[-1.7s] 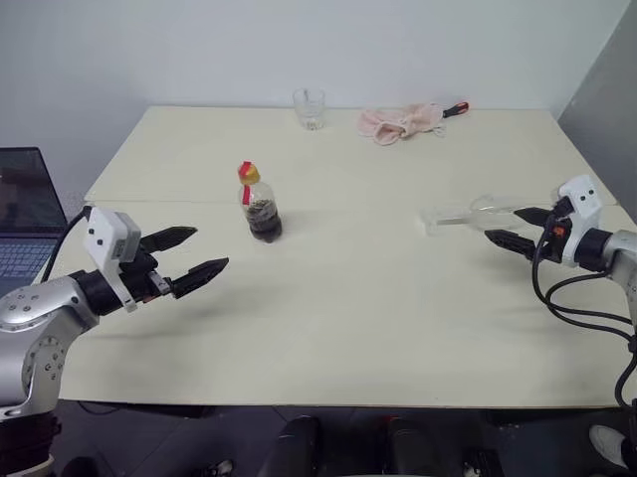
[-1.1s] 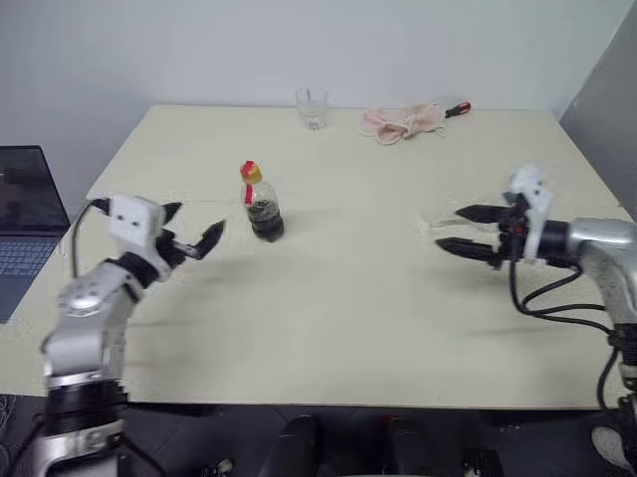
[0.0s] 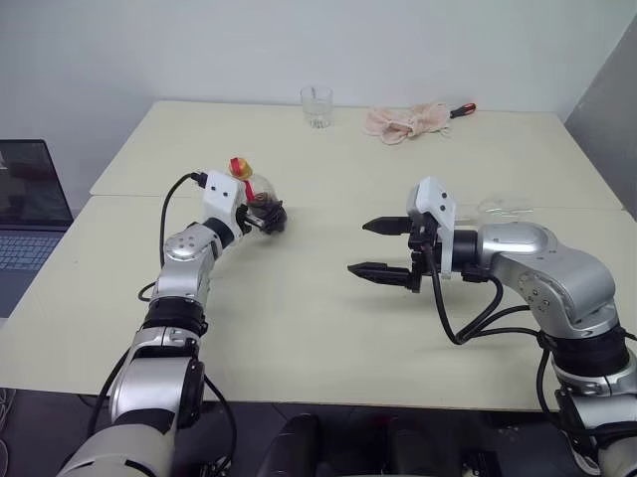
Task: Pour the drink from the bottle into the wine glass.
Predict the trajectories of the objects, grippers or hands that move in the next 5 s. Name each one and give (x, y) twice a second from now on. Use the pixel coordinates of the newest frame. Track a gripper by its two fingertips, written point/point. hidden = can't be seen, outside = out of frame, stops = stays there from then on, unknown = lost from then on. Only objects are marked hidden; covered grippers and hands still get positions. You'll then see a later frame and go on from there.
plastic bottle of dark drink: (260, 198) (264, 199) (269, 200) (286, 211) (302, 223) (318, 234) (328, 242) (328, 243) (329, 244) (331, 243) (334, 238)
yellow bottle cap with red tape: (241, 168) (248, 167) (256, 167) (278, 177) (298, 187) (319, 198) (331, 204) (330, 205) (330, 206) (330, 205) (332, 201)
clear wine glass: (483, 218) (481, 217) (479, 217) (478, 217) (476, 215) (474, 214) (472, 212) (467, 212) (463, 211) (467, 212) (472, 213)
left gripper: (245, 189)/(283, 202) (251, 188)/(288, 199) (256, 187)/(293, 195) (278, 198)/(312, 208) (300, 210)/(328, 225) (322, 223)/(344, 242) (336, 230)/(354, 251) (337, 230)/(355, 250) (339, 229)/(357, 249) (340, 226)/(358, 246) (341, 221)/(361, 240)
right gripper: (347, 267)/(362, 227) (349, 257)/(367, 217) (351, 247)/(372, 208) (360, 215)/(390, 184) (342, 210)/(370, 188) (323, 205)/(350, 193) (313, 204)/(338, 197) (318, 208)/(334, 195) (323, 213)/(331, 194) (329, 208)/(348, 189) (335, 195)/(377, 177)

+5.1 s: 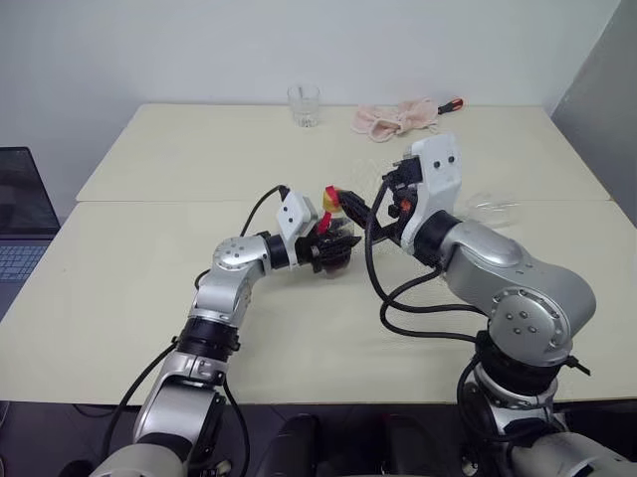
plastic bottle of dark drink: (334, 236) (334, 236) (334, 236) (337, 239) (342, 241) (342, 248) (344, 254) (349, 256) stops
yellow bottle cap with red tape: (333, 198) (334, 198) (334, 198) (337, 202) (342, 207) (342, 212) (346, 219) (354, 222) stops
left gripper: (341, 219)/(361, 237) (341, 219)/(361, 237) (341, 219)/(361, 237) (345, 221)/(364, 240) (351, 225)/(369, 244) (355, 232)/(370, 253) (360, 240)/(374, 262) (369, 244)/(380, 267) stops
right gripper: (336, 192)/(381, 177) (330, 195)/(365, 183) (324, 199)/(349, 189) (327, 205)/(342, 191) (336, 213)/(340, 193) (344, 233)/(357, 195) (343, 234)/(364, 192) (315, 243)/(332, 201) (323, 242)/(334, 200) (340, 239)/(345, 197) (353, 231)/(358, 189)

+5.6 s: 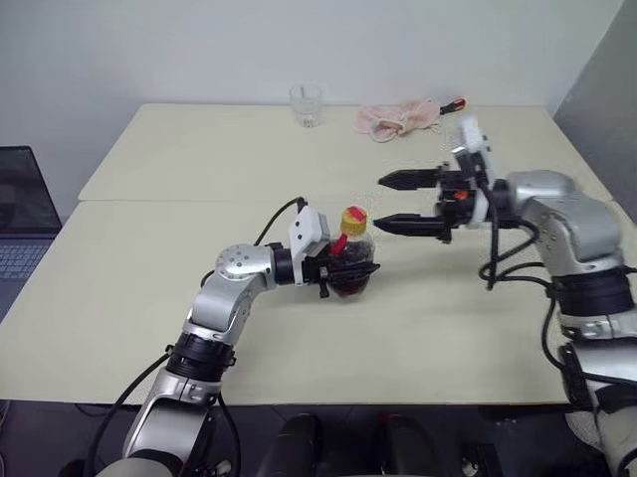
right gripper: (372, 222)/(378, 181) (363, 231)/(369, 190) (335, 232)/(342, 191) (325, 226)/(333, 186) (325, 223)/(332, 183) (326, 226)/(333, 186) (327, 228)/(334, 188) (339, 229)/(346, 188) (363, 234)/(370, 193) (347, 237)/(354, 195) (323, 227)/(334, 187)

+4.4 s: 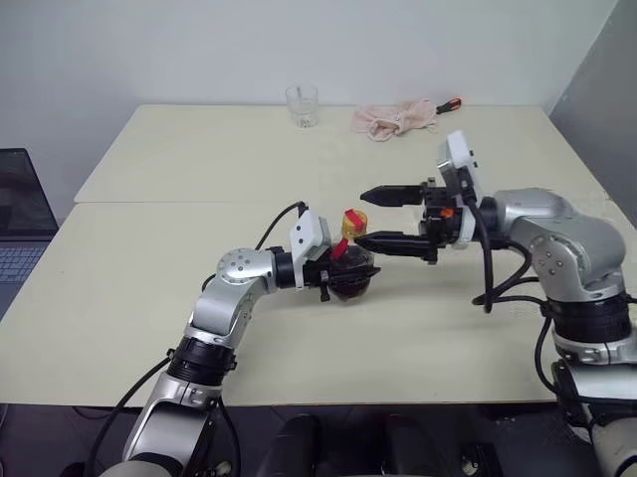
plastic bottle of dark drink: (351, 258) (351, 258) (351, 258) (351, 258) (352, 259) (352, 261) (355, 262) (357, 258) (302, 235) (229, 207) (218, 207)
yellow bottle cap with red tape: (354, 223) (354, 222) (354, 222) (354, 221) (367, 197) (414, 168) (480, 243) (495, 278) (493, 278) hidden hidden
left gripper: (369, 246)/(381, 269) (369, 246)/(381, 269) (368, 245)/(380, 268) (368, 245)/(380, 268) (368, 245)/(380, 268) (370, 247)/(381, 270) (374, 249)/(385, 272) (374, 246)/(386, 267) (304, 222)/(328, 236) (213, 199)/(253, 204) (196, 210)/(246, 218)
right gripper: (353, 240)/(359, 197) (322, 229)/(333, 188) (324, 223)/(336, 185) (335, 227)/(345, 200) (355, 206)/(366, 186) (400, 175)/(416, 158) (466, 243)/(483, 236) (478, 244)/(504, 236) (423, 212)/(458, 204) (351, 235)/(379, 231) (350, 237)/(378, 233)

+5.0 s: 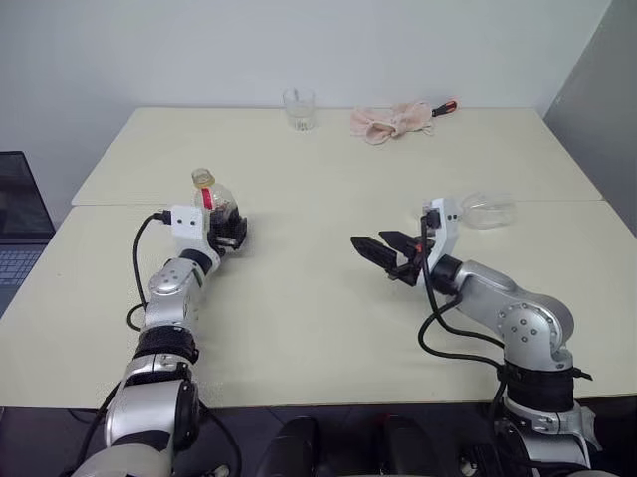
clear wine glass: (467, 214) (472, 216) (463, 214) (469, 215) (434, 167) (357, 187) (336, 200) (337, 205) (341, 208) (344, 209) (347, 210)
left gripper: (196, 210)/(246, 218) (217, 272)/(252, 279) (289, 249)/(317, 275) (296, 243)/(324, 270) (277, 258)/(306, 283) (262, 260)/(294, 283) (260, 257)/(292, 281) (248, 253)/(281, 275) (236, 250)/(270, 271) (223, 252)/(258, 271) (209, 253)/(246, 271)
right gripper: (350, 237)/(378, 233) (423, 214)/(430, 225) (446, 204)/(453, 236) (448, 205)/(452, 217) (409, 188)/(418, 184) (348, 202)/(359, 200) (331, 213)/(344, 211) (331, 218)/(345, 216) (332, 224)/(349, 221) (335, 241)/(356, 229) (337, 257)/(363, 236)

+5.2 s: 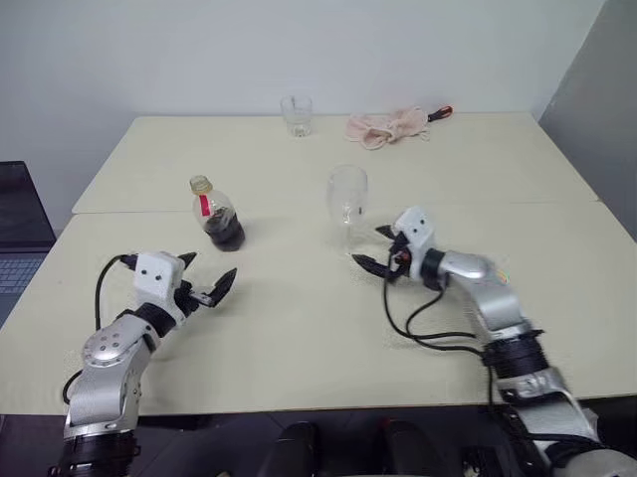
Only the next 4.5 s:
plastic bottle of dark drink: (218, 215) (217, 212) (220, 210) (228, 210) (241, 152) (282, 128) (299, 125) (315, 120) (312, 122) (310, 125)
clear wine glass: (347, 210) (349, 208) (352, 208) (353, 207) (363, 207) (357, 206) stops
left gripper: (197, 252)/(237, 267) (185, 219)/(228, 237) (205, 213)/(244, 233) (221, 200)/(256, 209) (236, 149)/(266, 157) (279, 107)/(297, 118) (291, 103)/(315, 112) (305, 96)/(333, 104) (301, 100)/(329, 106) (298, 103)/(325, 108)
right gripper: (351, 254)/(375, 229) (382, 190)/(400, 144) (361, 206)/(377, 157) (367, 207)/(383, 158) (392, 241)/(414, 204) (371, 228)/(403, 195) (367, 228)/(400, 195) stops

